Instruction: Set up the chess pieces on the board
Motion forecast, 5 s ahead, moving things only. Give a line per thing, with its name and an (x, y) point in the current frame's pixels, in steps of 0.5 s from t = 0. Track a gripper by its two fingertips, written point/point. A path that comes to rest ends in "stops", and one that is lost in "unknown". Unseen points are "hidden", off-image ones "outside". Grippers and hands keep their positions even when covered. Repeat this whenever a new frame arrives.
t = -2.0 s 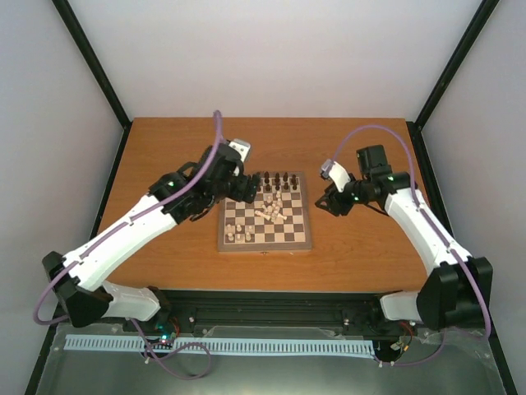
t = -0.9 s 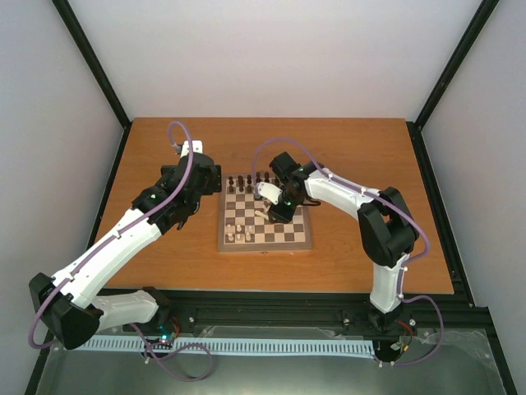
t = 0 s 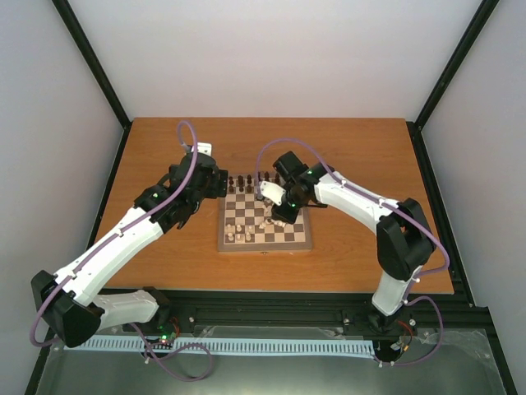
white chess bishop: (265, 223) (270, 229) (273, 230) (273, 231) (272, 232) (276, 235) (277, 233) (278, 235) hidden hidden (279, 237)
robot's left gripper: (187, 169)/(222, 173) (190, 170)/(224, 175) (192, 171)/(226, 176) (194, 171)/(228, 177) (195, 172)/(229, 178) (196, 173)/(230, 179) stops
robot's right gripper: (274, 219)/(275, 216) (277, 217)/(278, 214) (281, 220)/(282, 217) (288, 244)/(288, 241) (278, 243)/(279, 240) (273, 234)/(273, 231) (275, 228)/(276, 225) (279, 232)/(280, 229) (279, 238)/(280, 234) (279, 237)/(280, 234) (280, 237)/(283, 227)

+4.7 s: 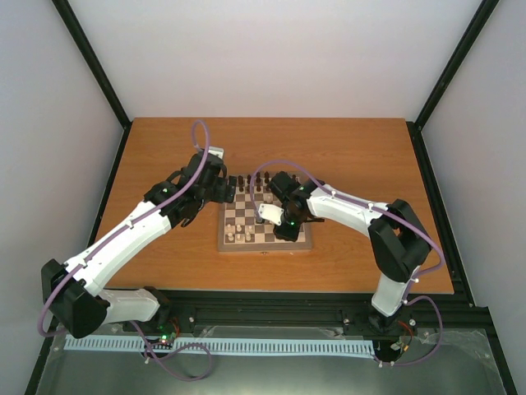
white chess king: hidden (279, 223) (278, 223) (276, 222) (274, 221) (271, 217) (272, 214) (274, 207) (280, 196) stops
robot's left gripper: (198, 174)/(232, 181) (200, 175)/(232, 182) (200, 175)/(233, 182) (200, 175)/(233, 182) (200, 175)/(233, 183) (201, 176)/(233, 183) (201, 176)/(234, 184) (212, 178)/(241, 183) (254, 188)/(270, 186) (273, 193)/(280, 191) (278, 196)/(280, 195)
robot's right gripper: (278, 238)/(280, 233) (290, 221)/(294, 213) (288, 224)/(291, 219) (283, 229)/(285, 224) (280, 226)/(283, 220) (277, 229)/(279, 222) (278, 228)/(280, 222) (280, 215)/(282, 211) (286, 203)/(288, 198) stops

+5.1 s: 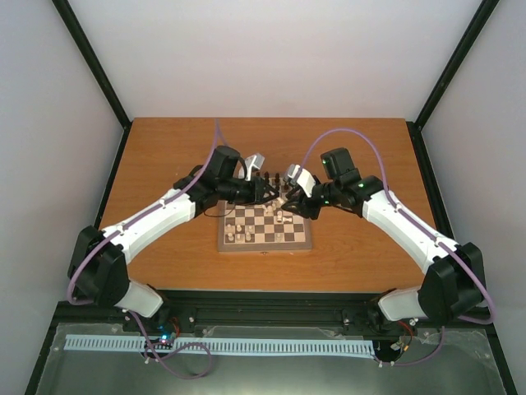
white chess king: (279, 200) hidden hidden hidden hidden hidden hidden hidden hidden (269, 235) (269, 235)
robot's left gripper: (275, 195)/(278, 195) (264, 214)/(268, 216) (259, 223)/(263, 225) (261, 230)/(264, 232) (265, 233)/(269, 235) (267, 232)/(271, 235) (269, 232)/(273, 234) (265, 226)/(273, 231) (259, 196)/(269, 200) (265, 207)/(273, 211) (268, 206)/(274, 209)
robot's right gripper: (283, 207)/(287, 197) (303, 207)/(315, 191) (312, 206)/(326, 191) (313, 206)/(327, 191) (313, 207)/(326, 191) stops

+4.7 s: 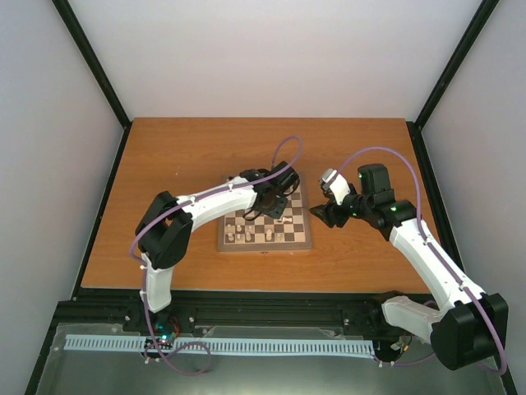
robot's left gripper: (266, 206)/(275, 210) (269, 207)/(274, 209) (270, 209)/(274, 211) (269, 200)/(272, 202) (269, 210)/(271, 213) (277, 225)/(279, 228) (279, 229)/(280, 232) (279, 229)/(280, 232) (279, 229)/(280, 233) (266, 230)/(268, 233) (250, 227)/(253, 229)
robot's right gripper: (311, 210)/(324, 194) (311, 210)/(324, 194) (311, 210)/(324, 194) (311, 210)/(324, 194) (297, 195)/(305, 187) (283, 207)/(286, 204) (272, 221)/(273, 220) (272, 227)/(272, 226) (272, 227)/(272, 227) (288, 208)/(289, 208) (299, 200)/(300, 200)

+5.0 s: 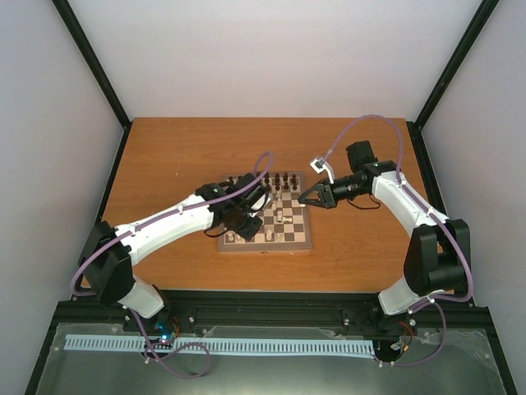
robot's left gripper: (250, 227)/(253, 230) (255, 228)/(259, 230) (257, 231)/(260, 233) (258, 233)/(261, 235) (261, 231)/(264, 233) (259, 230)/(263, 233) (255, 228)/(262, 232) (252, 212)/(260, 216) (248, 210)/(257, 215) stops
robot's right gripper: (299, 200)/(300, 199) (299, 200)/(300, 199) (299, 200)/(300, 199) (300, 200)/(300, 199) (300, 200)/(300, 199) (300, 200)/(301, 199) (302, 205)/(303, 204) (300, 229)/(301, 226) (289, 222)/(290, 219) (288, 217)/(290, 214) (286, 220)/(292, 213)

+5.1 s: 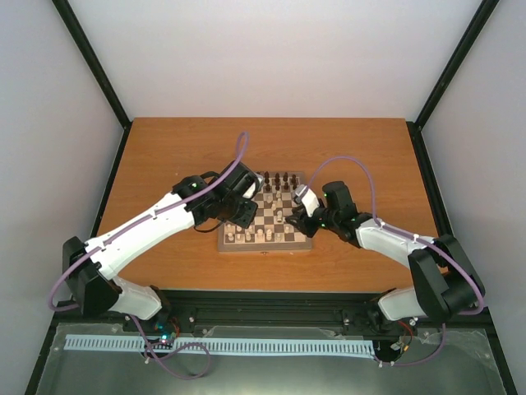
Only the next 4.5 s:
robot's left gripper: (245, 211)/(254, 215) (270, 213)/(278, 217) (287, 218)/(294, 223) (285, 222)/(292, 227) (286, 225)/(292, 230) (286, 228)/(290, 231) (285, 229)/(288, 230) (271, 218)/(274, 219) (261, 223)/(264, 225) (259, 227)/(262, 228)
robot's right gripper: (286, 219)/(293, 212) (317, 181)/(327, 173) (356, 187)/(369, 183) (354, 188)/(367, 184) stops

